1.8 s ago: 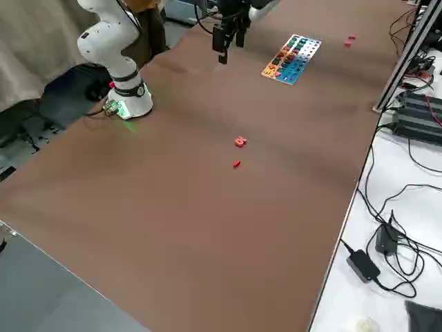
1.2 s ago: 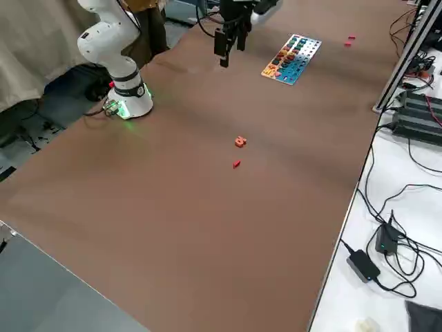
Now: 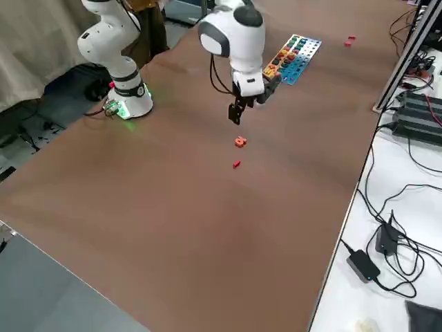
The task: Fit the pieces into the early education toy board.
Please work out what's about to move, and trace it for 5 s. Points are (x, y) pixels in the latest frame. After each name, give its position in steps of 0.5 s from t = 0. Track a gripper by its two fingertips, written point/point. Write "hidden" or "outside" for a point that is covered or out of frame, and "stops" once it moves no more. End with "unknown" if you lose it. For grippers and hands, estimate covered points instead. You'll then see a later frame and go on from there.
blue number puzzle board: (292, 59) (292, 59) (292, 59) (292, 59) (292, 59) (292, 59) (292, 59) (292, 60) (291, 61) (290, 63) (287, 67)
left gripper: (237, 124)/(235, 119) (240, 134)/(238, 129) (241, 142)/(239, 137) (240, 146)/(239, 140) (238, 146)/(240, 141) stops
right gripper: outside outside outside outside outside (314, 35)/(316, 34) (312, 37)/(314, 35) (310, 38)/(312, 37) (308, 40)/(310, 38) (305, 42)/(307, 41) (302, 46)/(305, 44)

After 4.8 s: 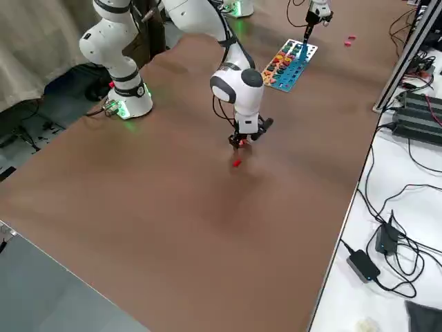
blue number puzzle board: (289, 65) (285, 70) (281, 74) (279, 77) (277, 80) (275, 84) (275, 86) stops
red number piece: (241, 142) (240, 142) (240, 142) (240, 142) (242, 141) (248, 132) (256, 117) (264, 100) (268, 92) (267, 94) (265, 96)
left gripper: (235, 148)/(241, 141) (235, 147)/(240, 141) (235, 147)/(240, 141) (235, 146)/(240, 141) (237, 144)/(242, 139) (244, 135)/(248, 130) (252, 121)/(256, 116) (261, 104)/(264, 98) (264, 96)/(268, 91) (264, 98)/(267, 92) (262, 100)/(265, 95)
right gripper: (304, 44)/(306, 43) (300, 48)/(302, 47) (297, 52)/(299, 50) (294, 54)/(296, 53) (292, 56)/(294, 55) (291, 59)/(293, 57) (290, 60)/(293, 59) (291, 61)/(293, 59) (299, 53)/(301, 51) (315, 41)/(317, 39) (334, 29)/(335, 27)

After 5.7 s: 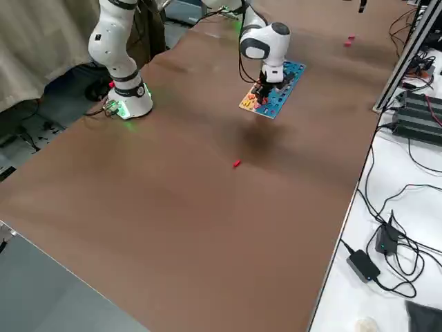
right gripper: (360, 13)/(362, 11) (358, 23)/(360, 20) (357, 31)/(357, 28) (355, 37)/(356, 33) (354, 40)/(355, 35) stops

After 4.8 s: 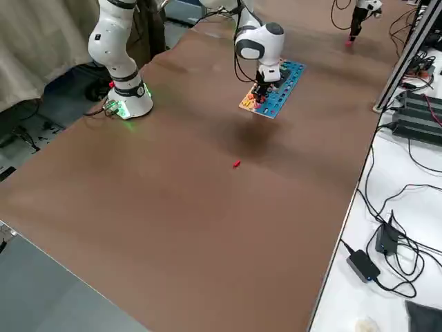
small pink bar piece: (352, 37) (352, 37) (352, 37) (352, 37) (352, 37) (352, 37) (353, 31) (355, 20) (352, 14) (331, 25) (310, 35)
right gripper: (352, 41)/(353, 37) (352, 41)/(353, 36) (351, 41)/(353, 36) (351, 40)/(353, 36) (351, 40)/(352, 37) (350, 40)/(352, 37) (351, 33)/(353, 30) (353, 22)/(354, 20) (350, 16)/(352, 13) (329, 26)/(331, 24) (308, 36)/(310, 34)

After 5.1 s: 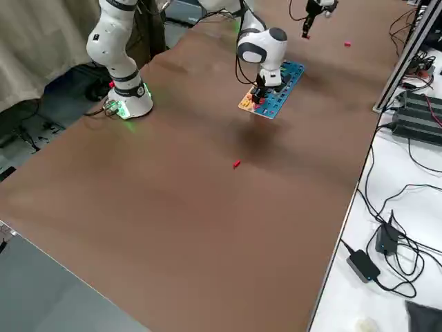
small pink bar piece: (306, 37) (296, 47) (291, 53) (291, 56) (289, 59) (287, 62) stops
left gripper: (256, 104)/(260, 98) (256, 104)/(260, 98) (256, 104)/(260, 98) (256, 103)/(259, 98) (254, 112)/(254, 106) (251, 121)/(250, 115) (247, 137)/(245, 131) (242, 154)/(240, 148) (238, 168)/(237, 161) (236, 172)/(235, 165) (235, 171)/(235, 164)
right gripper: (304, 38)/(306, 36) (294, 48)/(296, 45) (288, 55)/(290, 52) (289, 57)/(290, 55) (287, 60)/(289, 57) (285, 63)/(287, 60) stops

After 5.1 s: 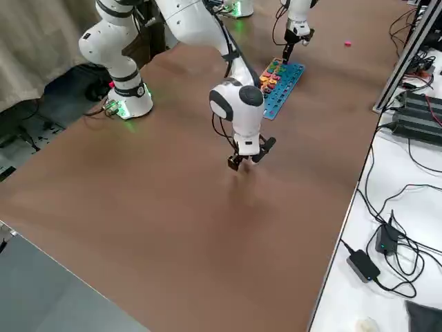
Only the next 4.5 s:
left gripper: (235, 171)/(235, 164) (233, 169)/(235, 163) (232, 169)/(235, 162) (233, 168)/(236, 162) (234, 167)/(236, 162) (239, 159)/(241, 155) (251, 141)/(253, 137) (263, 122)/(264, 119) (266, 118)/(267, 114) (268, 113)/(270, 109)
right gripper: (285, 64)/(286, 61) (291, 54)/(293, 50) (314, 39)/(314, 36) (332, 34)/(333, 31) (351, 29)/(352, 26) (359, 29)/(361, 26) (353, 36)/(355, 33) (347, 44)/(349, 40) stops

